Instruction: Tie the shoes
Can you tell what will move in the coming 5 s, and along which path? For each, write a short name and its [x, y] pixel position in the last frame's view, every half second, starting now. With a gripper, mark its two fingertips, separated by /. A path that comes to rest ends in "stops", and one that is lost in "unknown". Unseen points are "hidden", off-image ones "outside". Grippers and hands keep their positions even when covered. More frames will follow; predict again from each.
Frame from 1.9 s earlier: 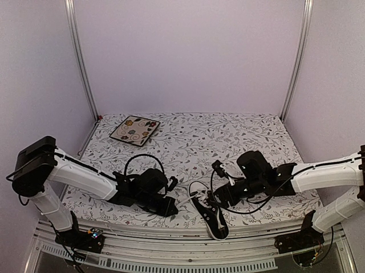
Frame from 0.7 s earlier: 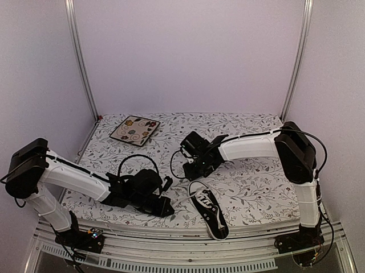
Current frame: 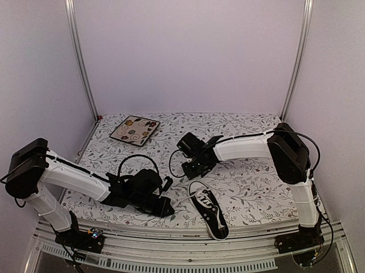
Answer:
white shoelace: [195, 197] [199, 193] [203, 190] [199, 194] [196, 198] [196, 199] [196, 199] [197, 200] [198, 200] [202, 200] [208, 202]
robot's left gripper: [173, 213]/[173, 213] [172, 206]/[173, 206] [158, 184]/[158, 184] [170, 160]/[171, 160] [179, 155]/[180, 155] [180, 156]/[180, 156] [177, 159]/[181, 160] [186, 206]/[194, 209] [194, 213]/[195, 214] [180, 214]/[180, 214] [177, 236]/[177, 237]
robot's right gripper: [193, 171]/[193, 171] [230, 157]/[230, 157] [260, 150]/[260, 150] [193, 172]/[193, 172] [160, 202]/[169, 192] [187, 162]/[197, 159] [184, 161]/[185, 161] [191, 167]/[191, 167] [192, 167]/[192, 167] [230, 153]/[230, 153] [263, 155]/[263, 155]

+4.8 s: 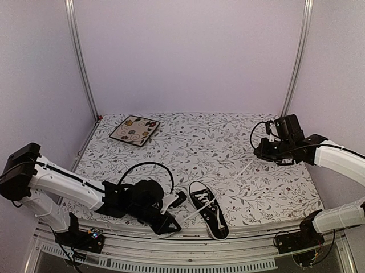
black sneaker: [209, 210] [209, 210] [209, 210] [209, 210] [209, 210] [209, 210] [209, 210] [209, 210] [203, 205] [193, 195] [185, 185]
white shoelace: [208, 202] [208, 204] [210, 204] [213, 203] [215, 203] [216, 203] [216, 203] [214, 204] [206, 200] [194, 193] [186, 186]
robot's left gripper: [180, 230]/[180, 230] [170, 244]/[170, 244] [187, 236]/[187, 236] [194, 214]/[202, 219] [196, 205]/[208, 212] [205, 219]/[215, 223] [210, 221]/[214, 223] [203, 219]/[214, 223] [192, 208]/[206, 209] [188, 195]/[202, 194] [179, 175]/[192, 174]
robot's right gripper: [256, 152]/[256, 152] [267, 172]/[267, 172] [265, 177]/[265, 177] [259, 169]/[259, 169] [258, 167]/[258, 167] [257, 167]/[257, 167] [257, 170]/[257, 170] [252, 172]/[252, 172] [228, 201]/[228, 201] [210, 206]/[210, 206] [194, 189]/[194, 189]

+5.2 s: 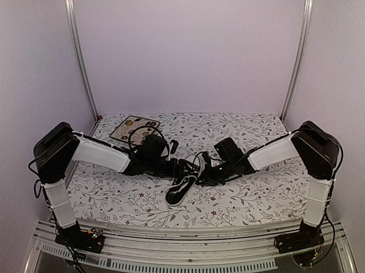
robot's left gripper: [177, 172]/[191, 171] [176, 178]/[184, 180] [175, 182]/[178, 184] [186, 191]/[186, 191] [187, 181]/[187, 181] [180, 175]/[181, 175] [180, 175]/[180, 175] [182, 173]/[183, 174] [187, 172]/[188, 172] stops
robot's right gripper: [197, 183]/[197, 183] [210, 172]/[210, 172] [211, 173]/[211, 173] [216, 165]/[216, 165] [217, 161]/[217, 161] [185, 143]/[185, 143] [167, 156]/[174, 159] [191, 148]/[202, 150] [185, 176]/[199, 170] [175, 182]/[189, 173] [176, 178]/[188, 173]

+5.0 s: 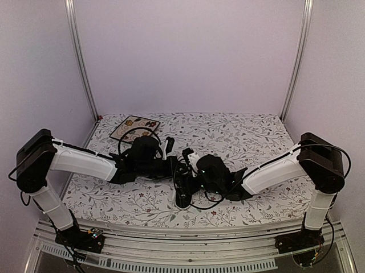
robot's left gripper: [187, 169]/[188, 169] [188, 169]/[188, 169] [183, 170]/[190, 168] [166, 163]/[175, 164] [170, 166]/[176, 167] [175, 166]/[175, 166] [168, 171]/[169, 171] [179, 196]/[179, 196] [193, 201]/[196, 201] [171, 190]/[183, 190] [167, 170]/[179, 169]
robot's right gripper: [175, 179]/[188, 173] [181, 175]/[186, 173] [185, 175]/[185, 175] [188, 175]/[188, 175] [188, 175]/[188, 175] [187, 174]/[187, 174] [186, 172]/[186, 172] [186, 171]/[186, 171] [185, 172]/[185, 172] [184, 172]/[184, 172] [183, 174]/[183, 174]

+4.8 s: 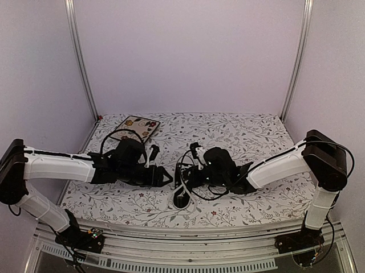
robot's left gripper: [160, 181]/[172, 180] [175, 167]/[186, 167] [176, 167]/[186, 169] [180, 168]/[190, 171] [184, 170]/[195, 172] [187, 172]/[189, 172] [186, 173]/[187, 173] [185, 174]/[185, 174] [182, 177]/[183, 177] [177, 185]/[177, 185] [179, 184]/[179, 184]
robot's right gripper: [184, 173]/[184, 173] [180, 174]/[184, 173] [186, 170]/[194, 168] [193, 168]/[205, 165] [196, 192]/[205, 189] [192, 203]/[198, 200] [198, 198]/[198, 198] [200, 169]/[200, 169] [188, 176]/[188, 176] [191, 182]/[191, 182] [209, 179]/[209, 179]

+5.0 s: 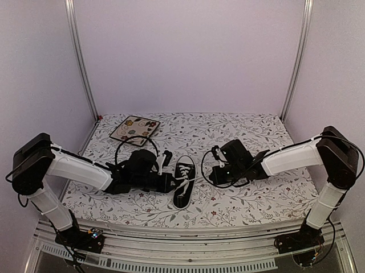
robot's left gripper: [179, 184]/[179, 184] [176, 191]/[176, 191] [167, 180]/[177, 182] [177, 169]/[183, 169] [181, 175]/[185, 175] [182, 178]/[184, 178] [182, 177]/[182, 177] [182, 172]/[183, 172] stops
robot's right gripper: [210, 178]/[210, 178] [203, 167]/[203, 167] [196, 178]/[196, 178] [197, 179]/[197, 179] [196, 179]/[196, 179] [195, 179]/[195, 179] [194, 180]/[194, 180] [189, 177]/[189, 177] [186, 176]/[186, 176] [181, 179]/[181, 179] [182, 180]/[182, 180]

